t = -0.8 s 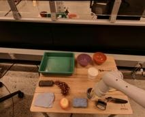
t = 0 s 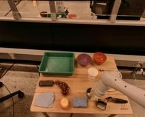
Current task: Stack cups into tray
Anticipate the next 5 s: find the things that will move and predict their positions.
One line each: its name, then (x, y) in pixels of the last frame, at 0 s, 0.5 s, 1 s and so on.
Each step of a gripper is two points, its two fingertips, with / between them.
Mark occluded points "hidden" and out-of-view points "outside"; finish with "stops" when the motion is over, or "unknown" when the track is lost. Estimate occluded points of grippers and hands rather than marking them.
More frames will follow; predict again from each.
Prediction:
stacked blue and metal cups: (90, 93) (90, 89) (89, 84) (89, 82) (89, 81) (80, 77) (70, 68) (65, 62) (62, 61) (60, 61) (57, 60)
robot's right gripper: (91, 97)/(91, 96) (92, 90)/(92, 89) (90, 85)/(90, 84) (91, 85)/(90, 84) (90, 85)/(90, 84) (80, 81)/(80, 80) (70, 72)/(70, 71) (65, 65)/(64, 64) (62, 64)/(62, 63) (62, 64)/(62, 63) (56, 62)/(56, 61)

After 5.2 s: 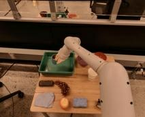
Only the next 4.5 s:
stacked blue and metal cups: (56, 59) (58, 60) (58, 61) (59, 60) (59, 60) (59, 61) (59, 63) stops
robot's right gripper: (56, 62)/(56, 61) (59, 63)/(59, 62) (59, 63)/(59, 63) (59, 62)/(59, 62) (59, 62)/(59, 62) (61, 65)/(57, 59) (63, 67)/(56, 57) stops

